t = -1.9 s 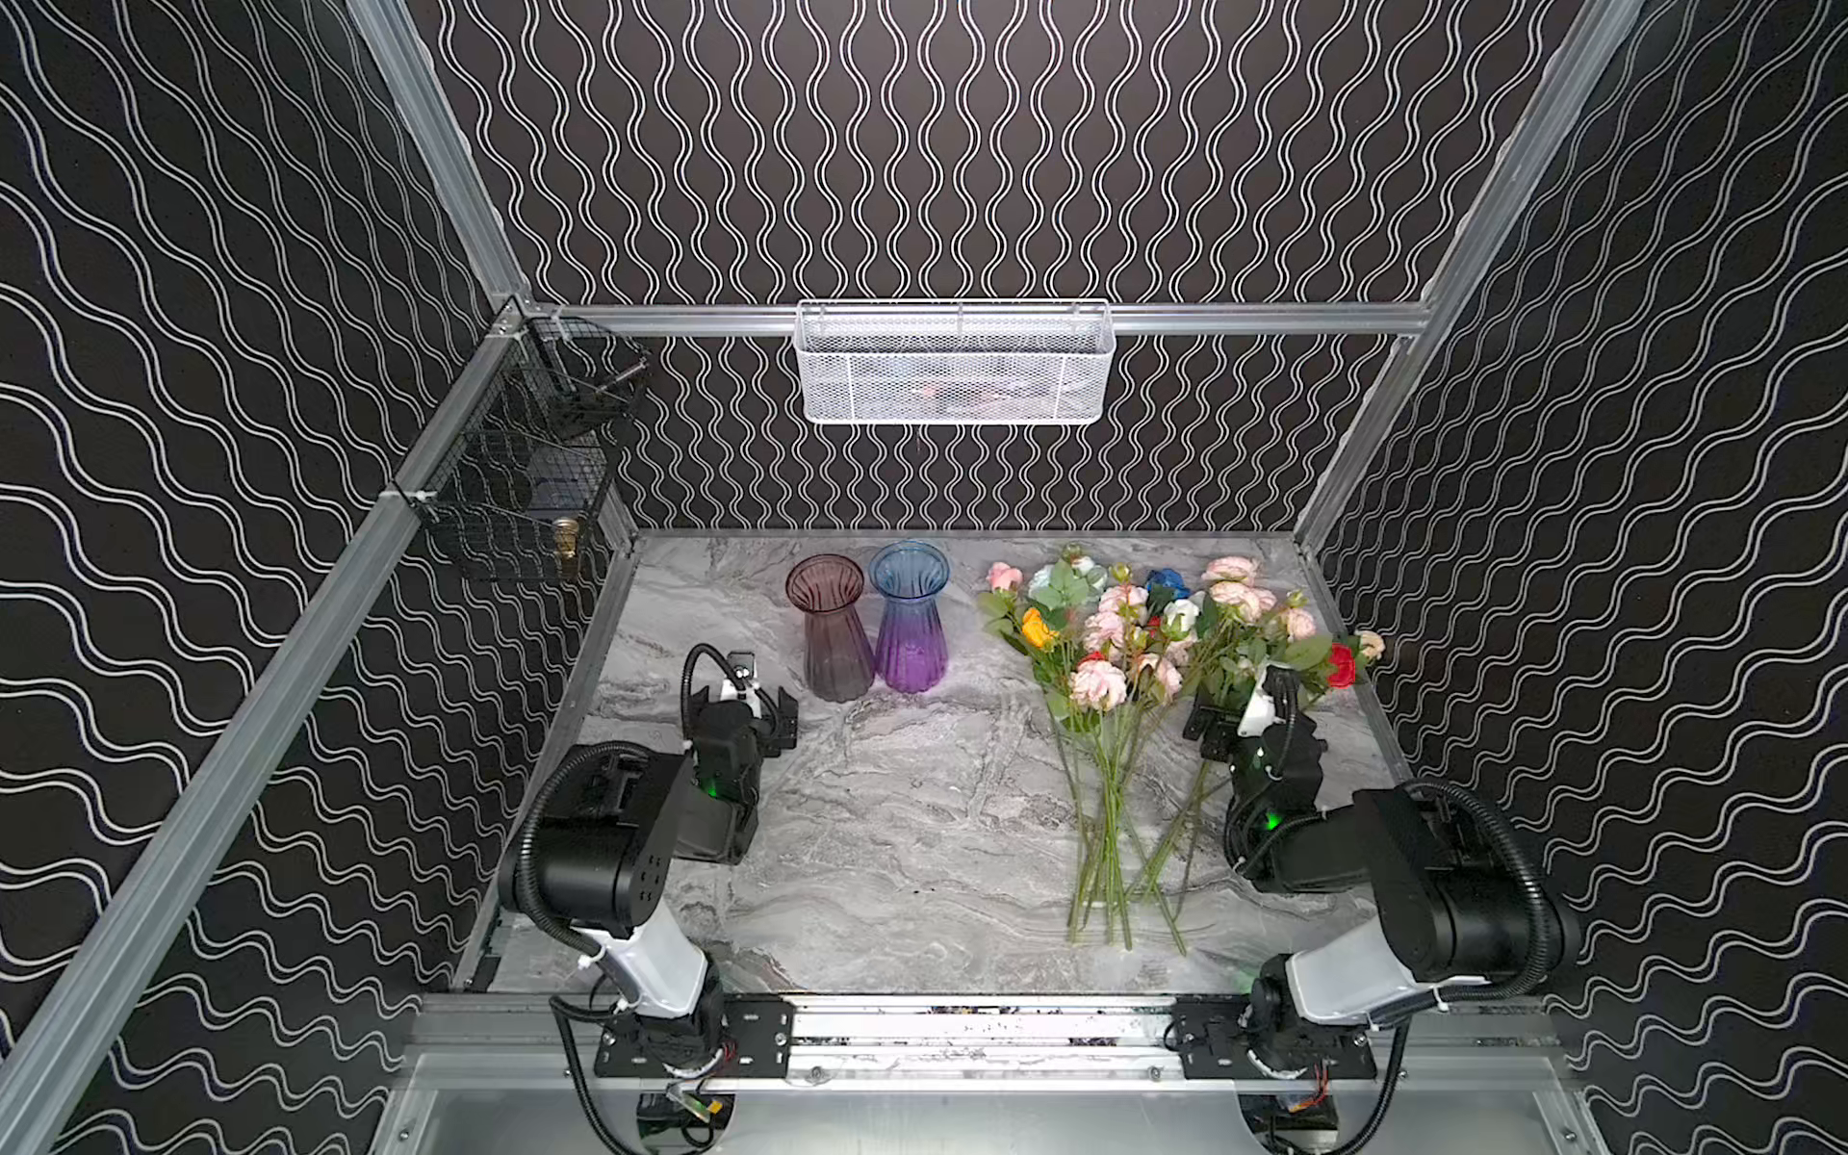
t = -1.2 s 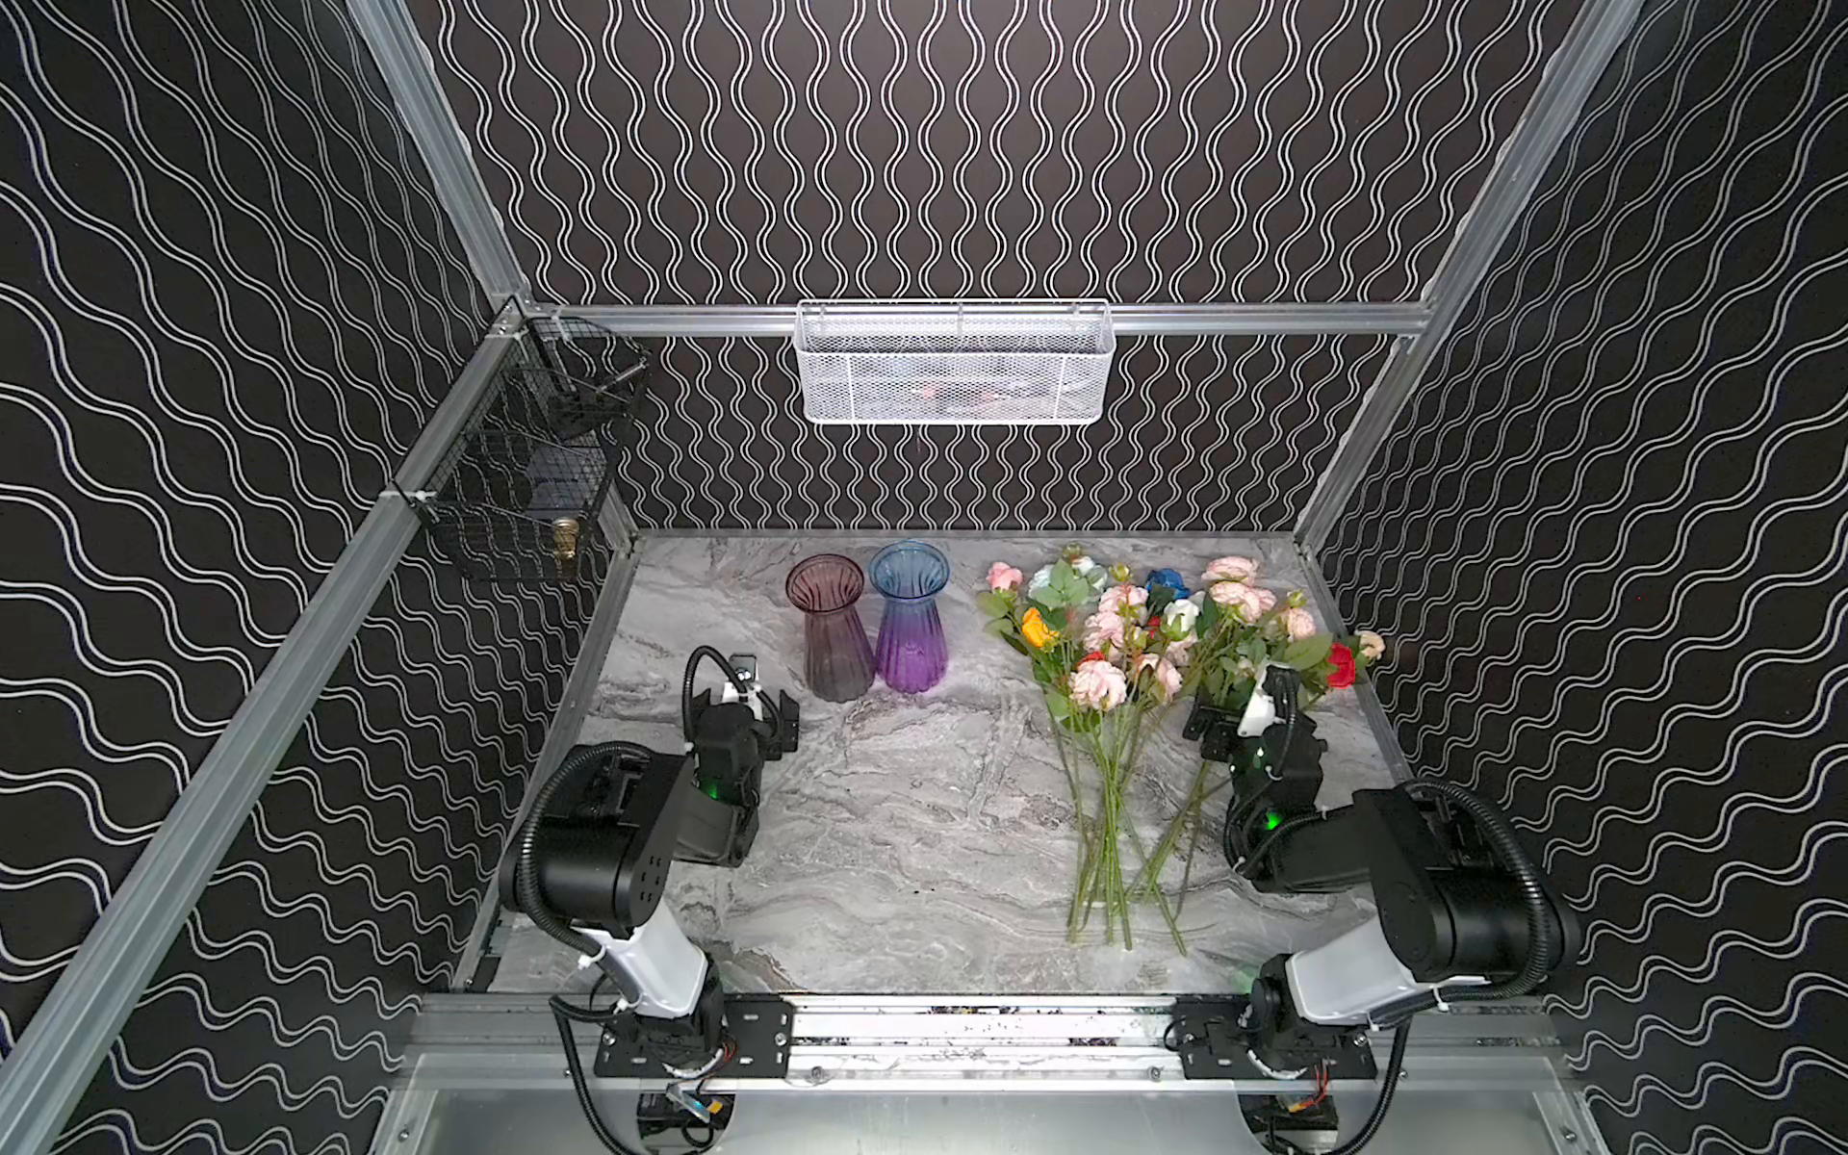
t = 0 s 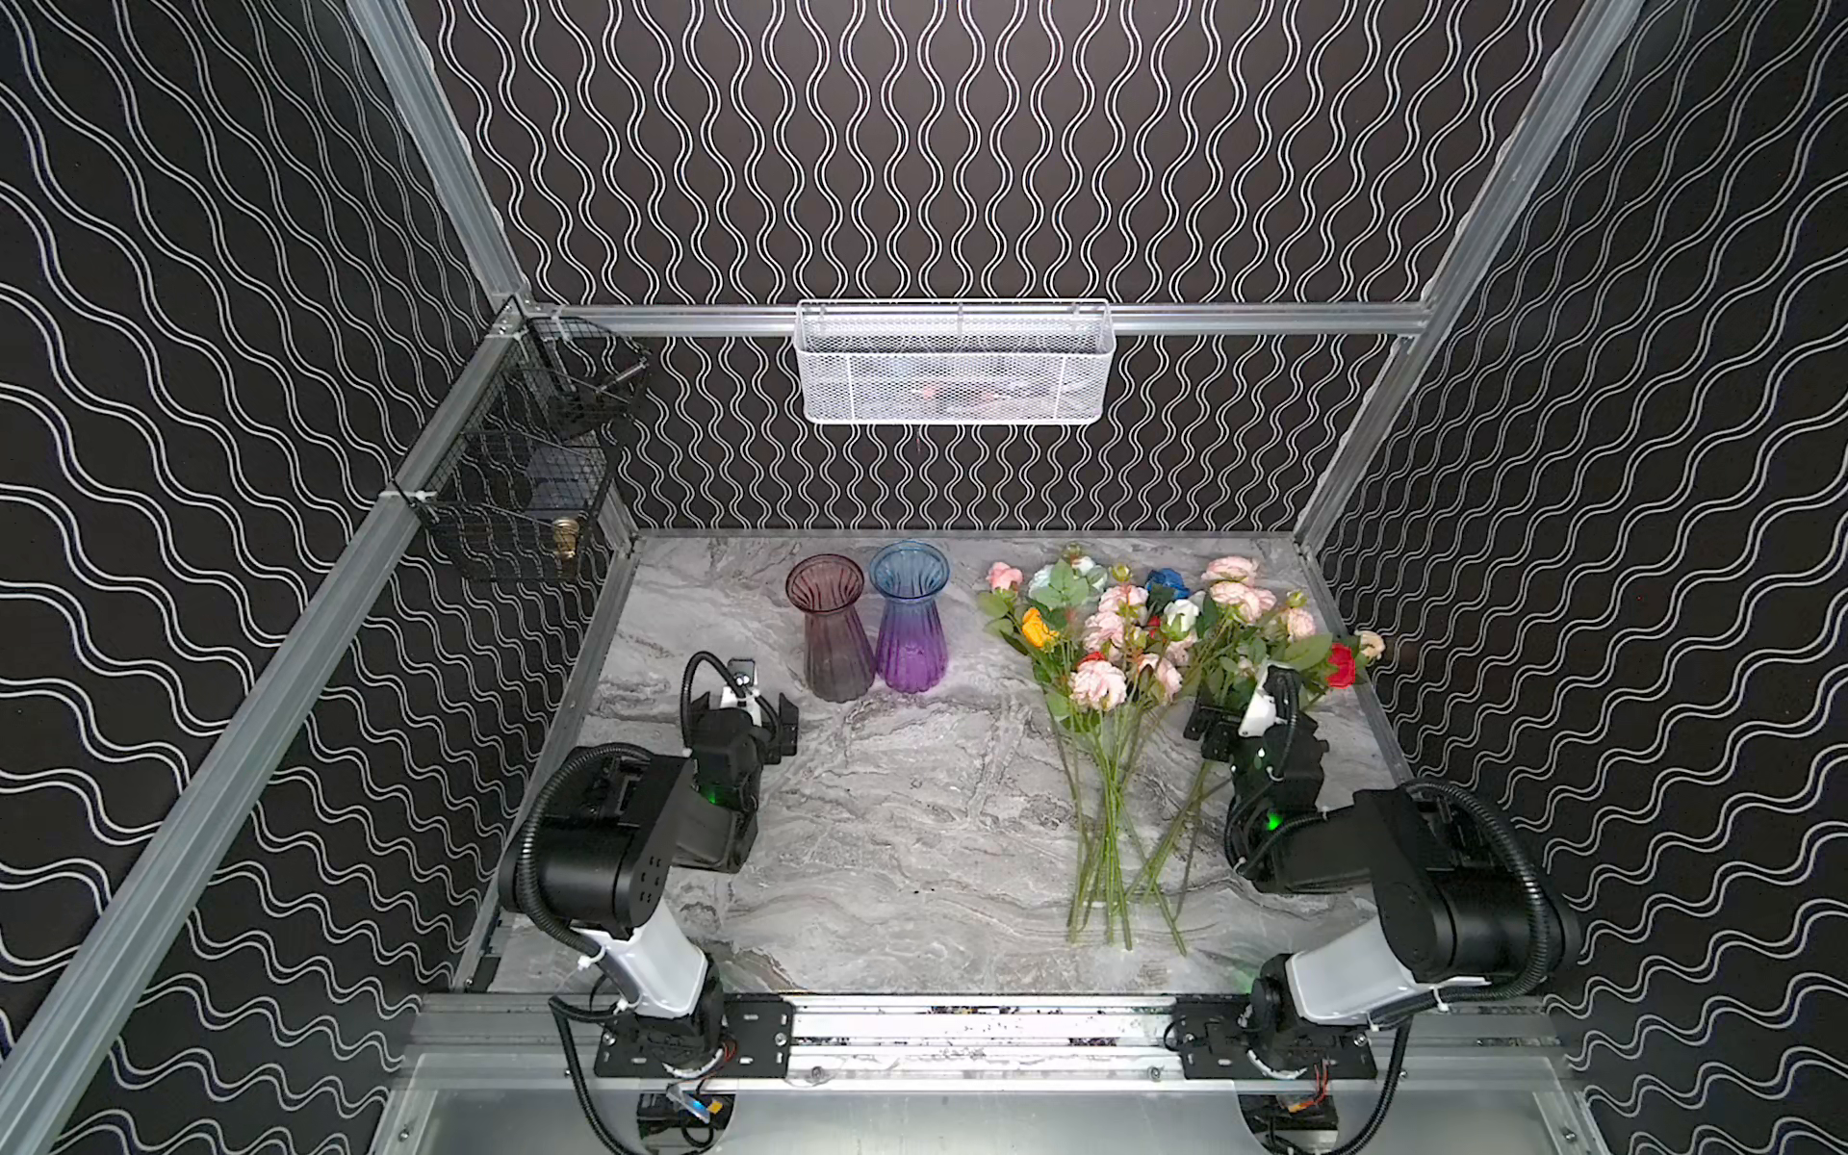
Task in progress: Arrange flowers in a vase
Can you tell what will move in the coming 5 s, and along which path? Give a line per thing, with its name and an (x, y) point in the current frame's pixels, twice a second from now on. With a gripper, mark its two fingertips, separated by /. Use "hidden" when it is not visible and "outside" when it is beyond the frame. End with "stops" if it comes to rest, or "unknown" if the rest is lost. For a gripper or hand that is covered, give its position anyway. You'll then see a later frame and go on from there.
robot's left gripper: (709, 694)/(780, 696) (694, 663)/(772, 660) (675, 653)/(758, 637) (673, 675)/(751, 645) (673, 714)/(740, 670) (695, 753)/(767, 718) (707, 773)/(778, 742) (721, 785)/(788, 756) stops
robot's right gripper: (1205, 686)/(1276, 700) (1186, 629)/(1263, 638) (1199, 586)/(1273, 614) (1179, 593)/(1245, 622) (1170, 571)/(1204, 588) (1055, 548)/(1095, 557) (965, 546)/(1007, 553) (937, 563)/(973, 568) (926, 564)/(957, 570) stops

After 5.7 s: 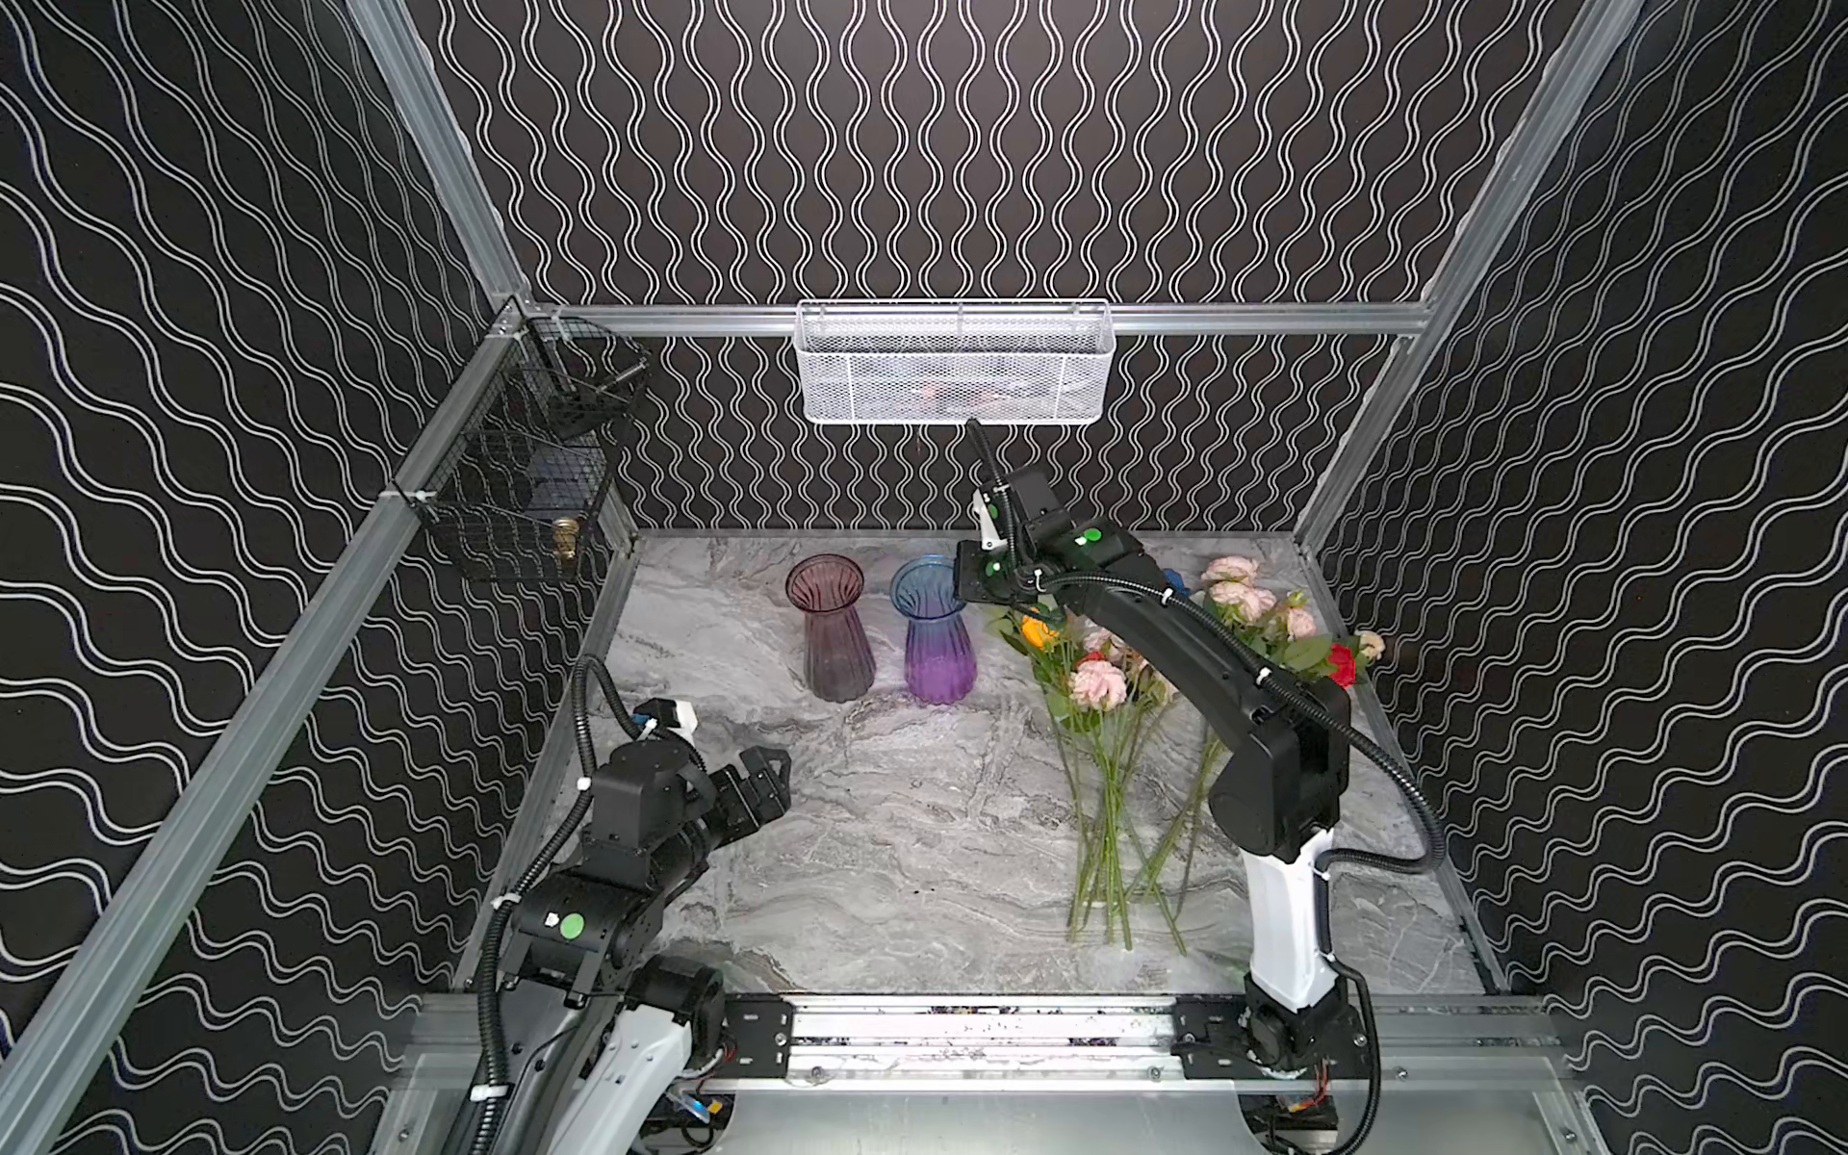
blue and purple glass vase: (935, 629) (951, 668) (960, 713) (959, 735) stops
pale blue-white flower stem: (1080, 696) (1080, 696) (1080, 696) (1080, 696) (1080, 696) (1080, 696) (1080, 696) (1080, 696) (1078, 695) (1072, 681) (1082, 616)
robot's left gripper: (720, 786)/(787, 757) (720, 787)/(787, 757) (728, 784)/(793, 757) (735, 781)/(799, 756) (736, 765)/(803, 750) (756, 630)/(818, 620) (773, 595)/(832, 582) (761, 612)/(823, 600) (794, 616)/(848, 605) stops
robot's right gripper: (957, 578)/(963, 579) (981, 617)/(987, 618) (992, 669)/(997, 670) (977, 683)/(999, 683) (992, 647)/(1023, 645) (1083, 675)/(1108, 673) (1102, 688)/(1121, 689) (1090, 717)/(1111, 720) (1069, 741)/(1084, 743) (1066, 726)/(1068, 726) (1082, 697)/(1084, 697)

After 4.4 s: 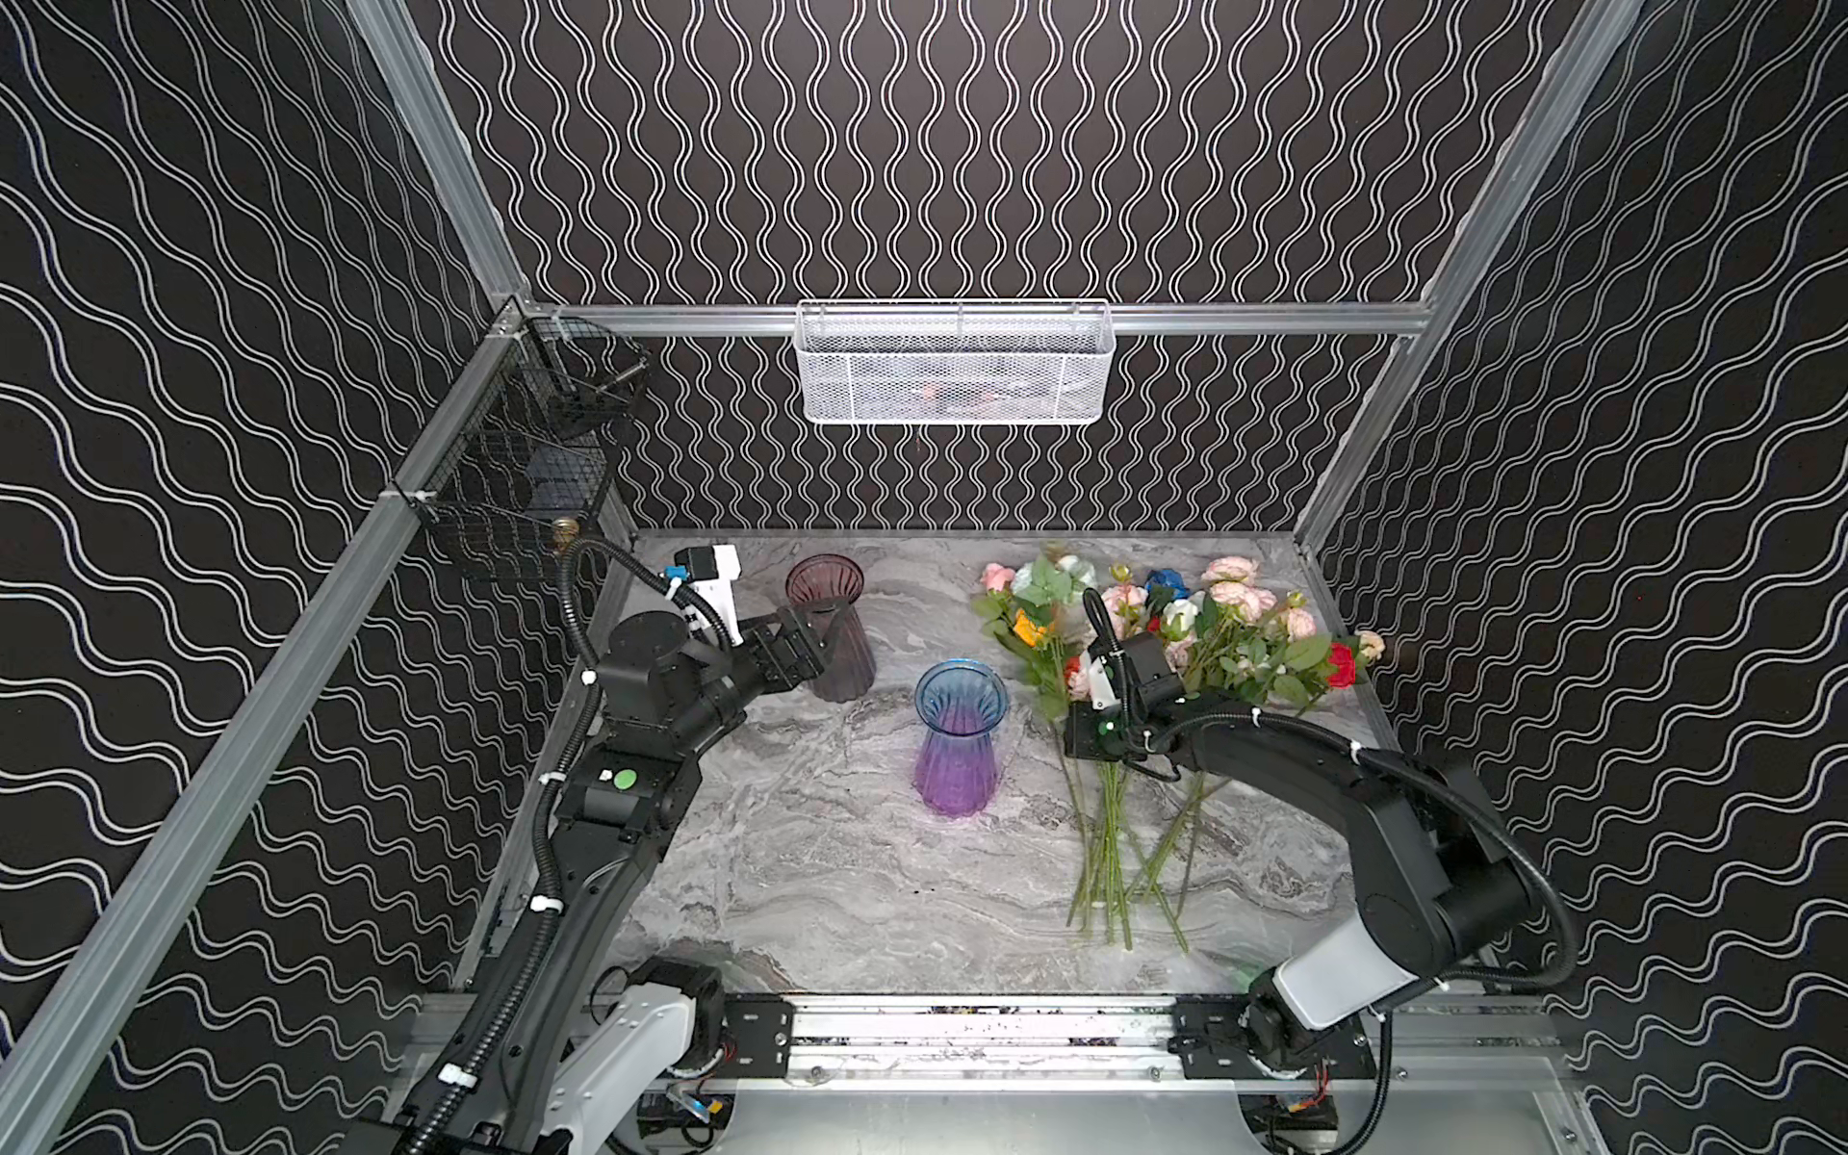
pale blue-white flower stem: (1071, 693) (1074, 635) (1115, 538) (1179, 321) (1009, 338) (956, 467) (968, 504) stops
robot's left gripper: (792, 614)/(843, 602) (792, 612)/(840, 600) (821, 606)/(859, 604) (814, 595)/(851, 604) (805, 595)/(846, 602) (802, 597)/(843, 601) (799, 598)/(843, 601) (799, 598)/(843, 600) (834, 611)/(873, 603) (799, 618)/(850, 606) (722, 636)/(785, 607)
robot's right gripper: (1066, 737)/(1068, 737) (1075, 695)/(1077, 695) (1092, 672)/(1093, 671) (1095, 541)/(1097, 540) (994, 532)/(995, 531) (961, 633)/(963, 631) (969, 653)/(980, 646) (990, 655)/(1005, 644) (1091, 674)/(1108, 673) (1074, 688)/(1088, 689) (1067, 679)/(1088, 678)

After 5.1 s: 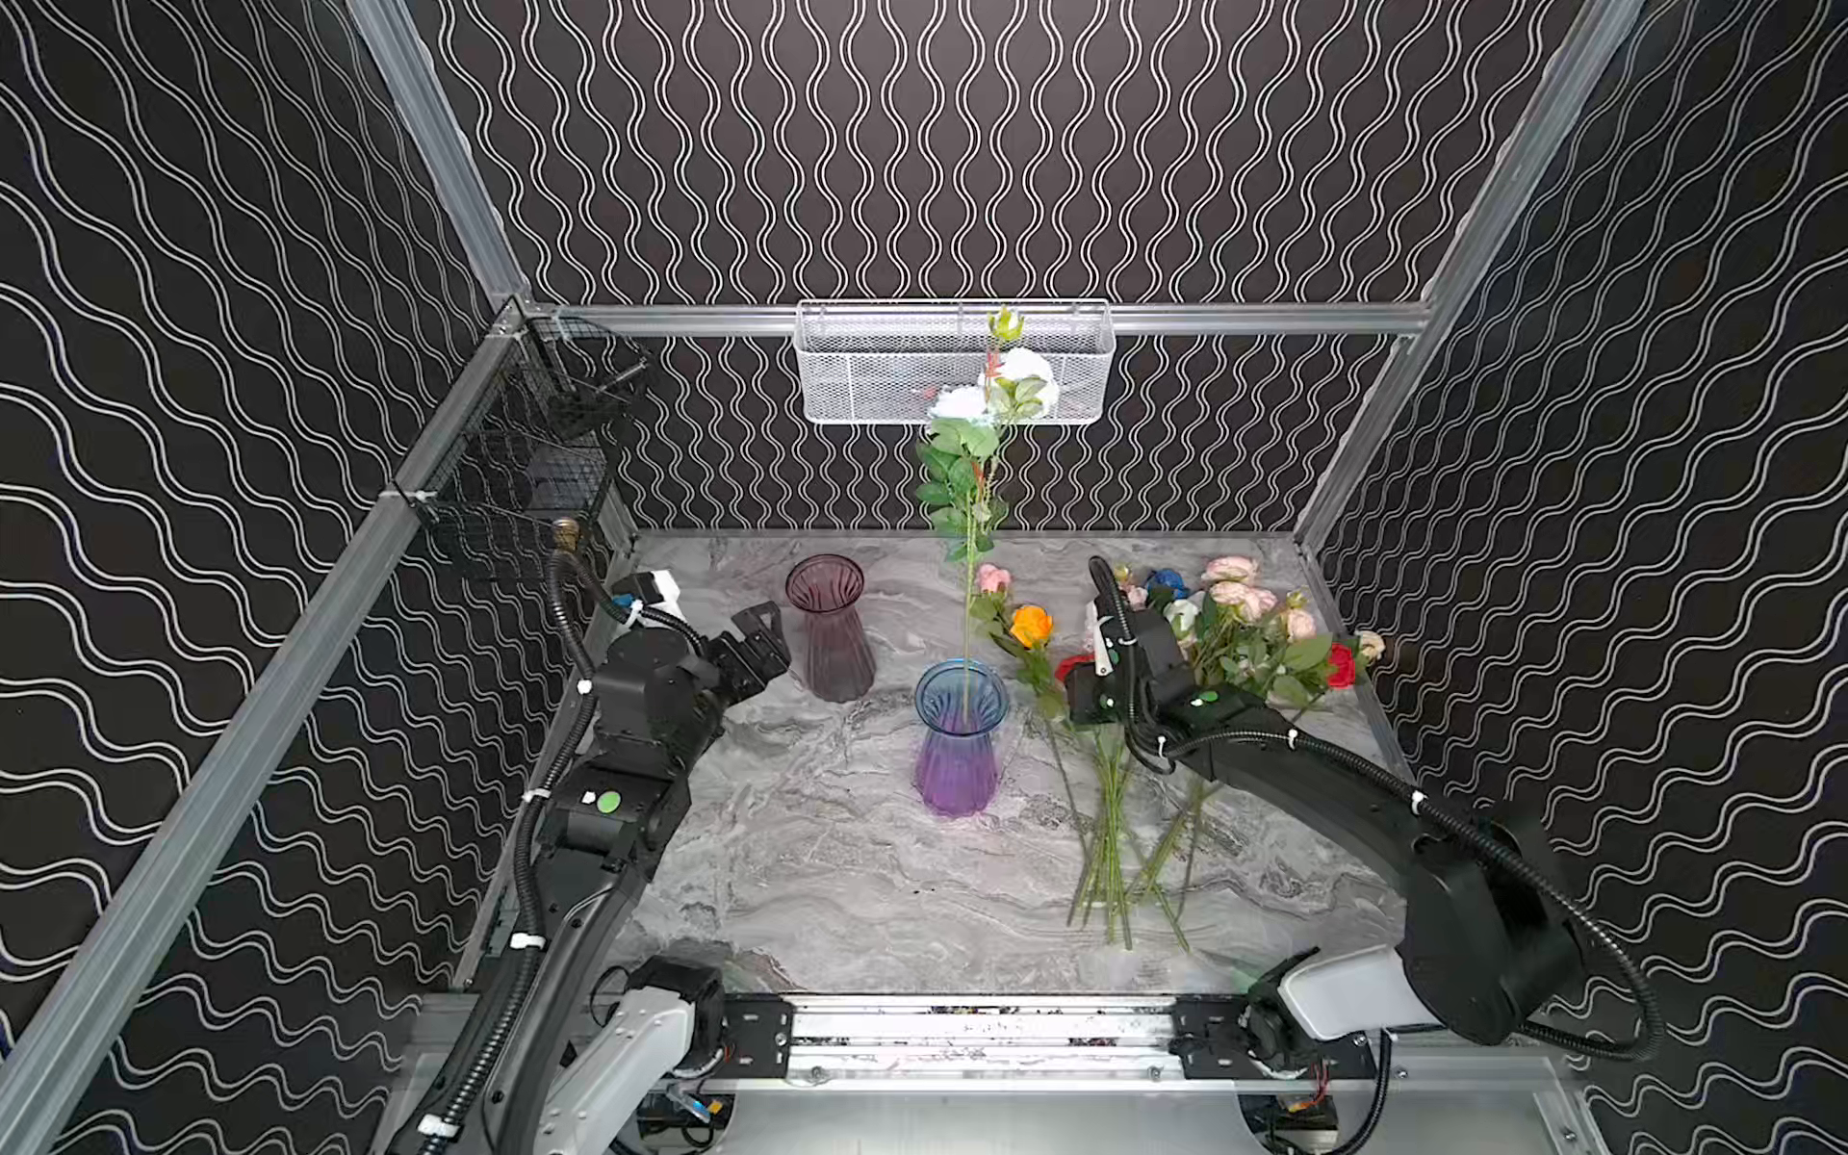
yellow rose: (1071, 739) (1071, 739) (1071, 739) (1071, 739) (1086, 728) (1080, 644) (1073, 517) (1066, 390) (964, 497) (924, 584) (925, 586)
robot's left gripper: (709, 639)/(774, 606) (704, 642)/(769, 608) (731, 641)/(792, 610) (743, 637)/(802, 609) (749, 633)/(808, 607) (755, 627)/(813, 604) (816, 612)/(858, 613) (837, 604)/(873, 619) (838, 605)/(875, 619) (836, 606)/(874, 619) (812, 603)/(858, 620)
robot's right gripper: (1067, 679)/(1089, 678) (1066, 669)/(1076, 668) (1066, 722)/(1084, 719) (1064, 734)/(1081, 730) (1072, 714)/(1075, 714) (1069, 637)/(1072, 637) (1112, 552)/(1115, 552) (1032, 467)/(1035, 466) (959, 585)/(964, 581) (962, 604)/(978, 594) (1033, 579)/(1050, 573)

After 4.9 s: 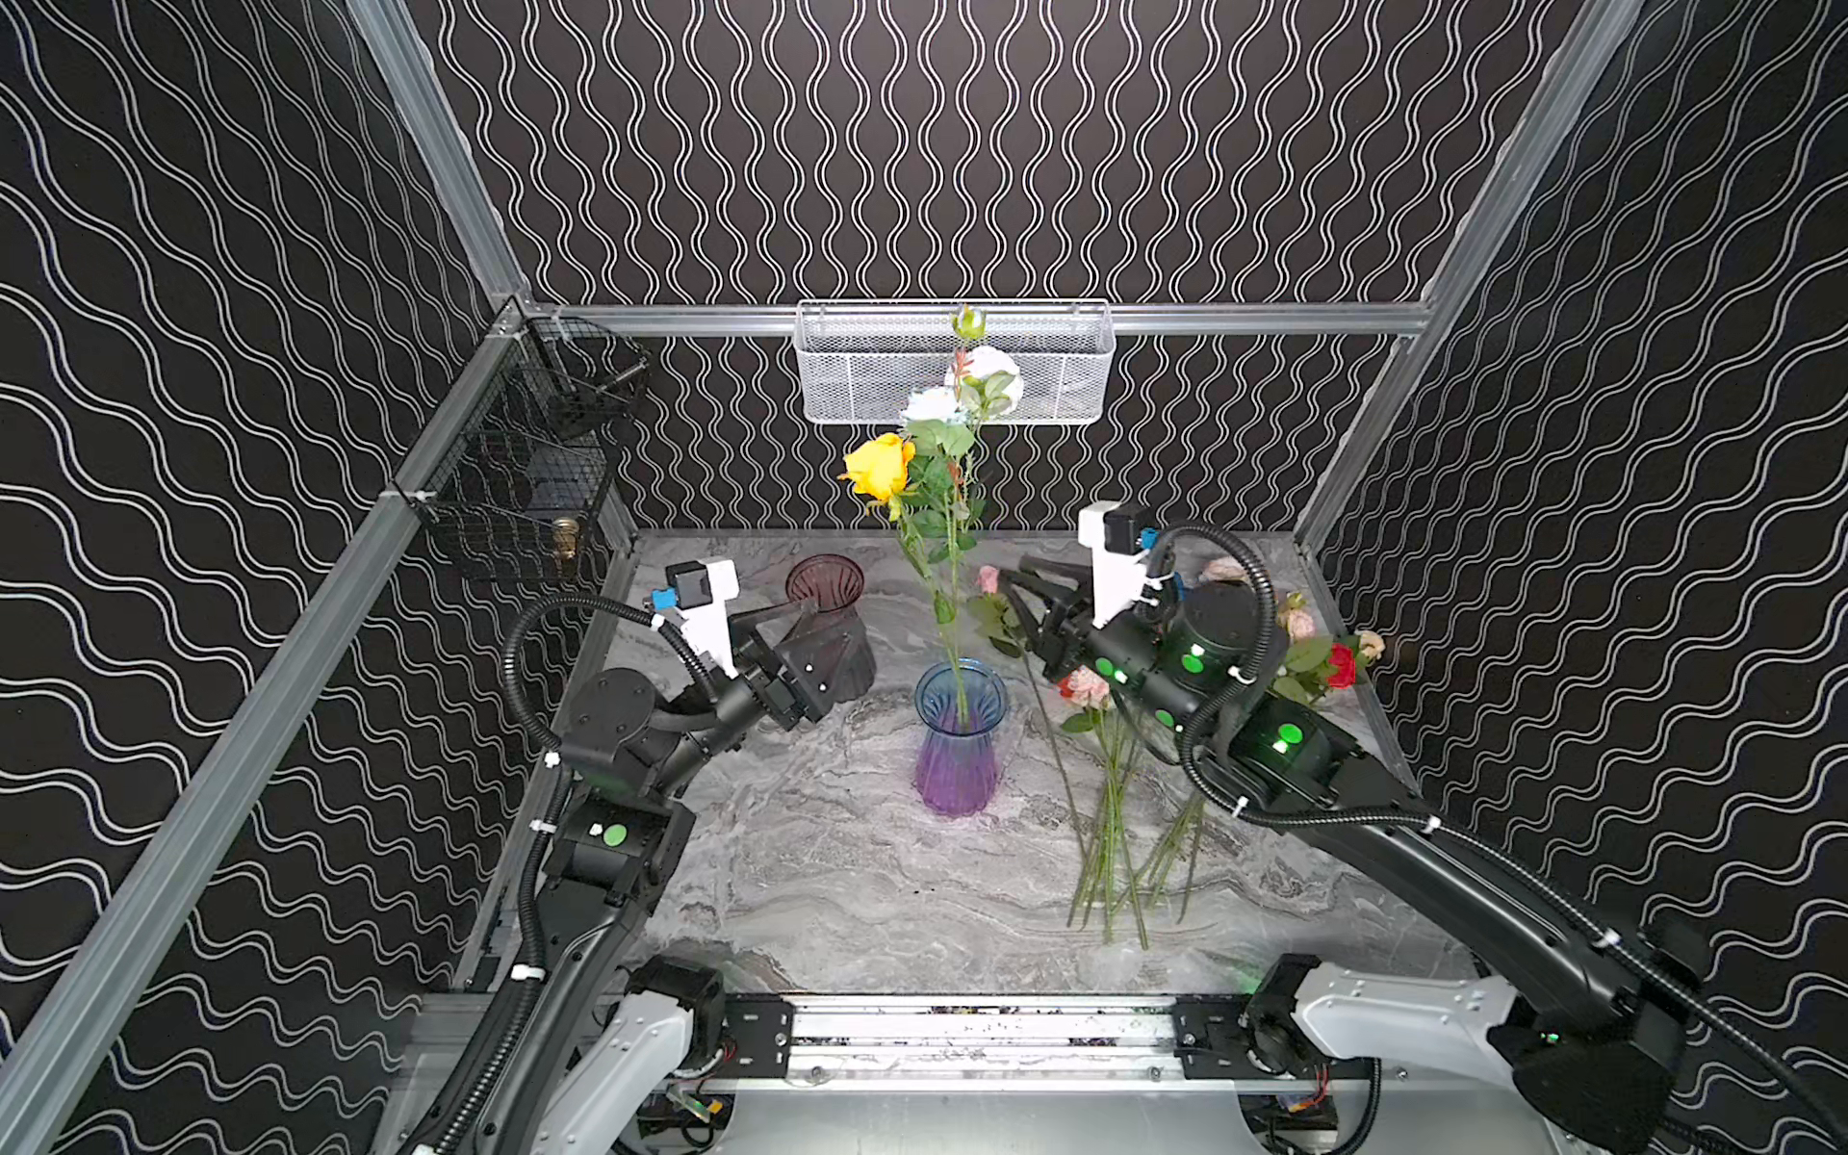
single pale pink rose: (1034, 699) (1034, 699) (1034, 699) (1032, 697) (1030, 687) (1067, 666) (1103, 572) (1091, 424) (1019, 507) (947, 589) (947, 589)
robot's left gripper: (816, 603)/(860, 624) (770, 700)/(827, 689) (741, 772)/(804, 744) (770, 802)/(825, 770) (772, 782)/(828, 753) (783, 773)/(834, 756) (829, 749)/(855, 725) (810, 724)/(843, 720) (806, 749)/(844, 742) (809, 755)/(849, 746) (819, 741)/(857, 734)
robot's right gripper: (1002, 573)/(1021, 564) (1088, 672)/(1104, 674) (1022, 640)/(1046, 641) (1011, 673)/(1028, 672) (1015, 648)/(1017, 648) (1066, 674)/(1067, 675) (1126, 563)/(1127, 562) (1067, 465)/(1069, 464) (983, 596)/(992, 591) (979, 610)/(1012, 598) (1023, 624)/(1058, 612)

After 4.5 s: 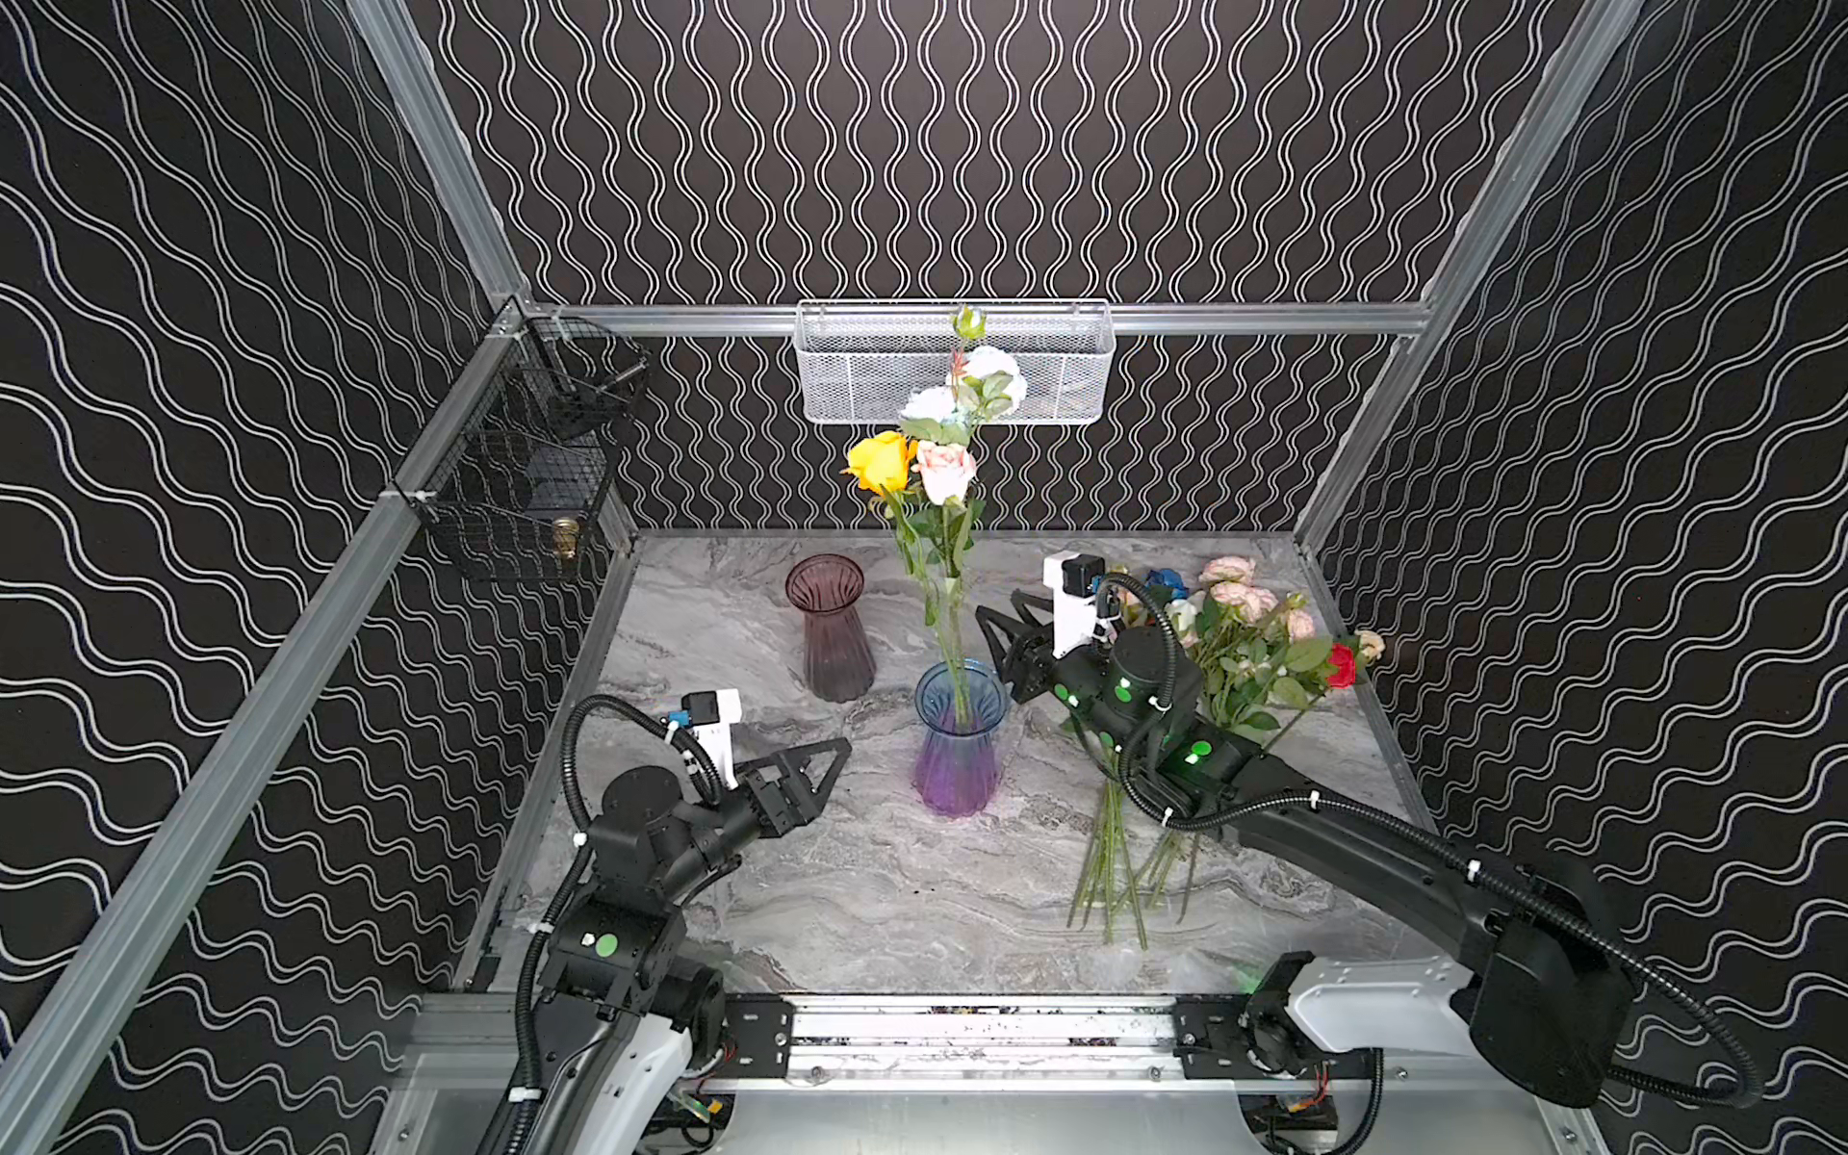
coral red rose: (1097, 774) (1097, 774) (1097, 774) (1097, 774) (1094, 769) (1078, 765) (1057, 771) stops
robot's left gripper: (809, 755)/(849, 746) (819, 741)/(857, 734) (829, 781)/(862, 772) (891, 811)/(930, 808) (904, 804)/(947, 805) (897, 785)/(944, 789) (892, 787)/(942, 795) (883, 809)/(933, 816) stops
robot's right gripper: (979, 610)/(1012, 598) (1023, 624)/(1058, 612) (1107, 707)/(1121, 710) (1098, 738)/(1116, 741) (1108, 750)/(1110, 750) (1097, 729)/(1099, 729) (1060, 721)/(1086, 723) (1142, 728)/(1158, 735) (1159, 713)/(1177, 725) (1170, 708)/(1180, 719) (1164, 692)/(1175, 704)

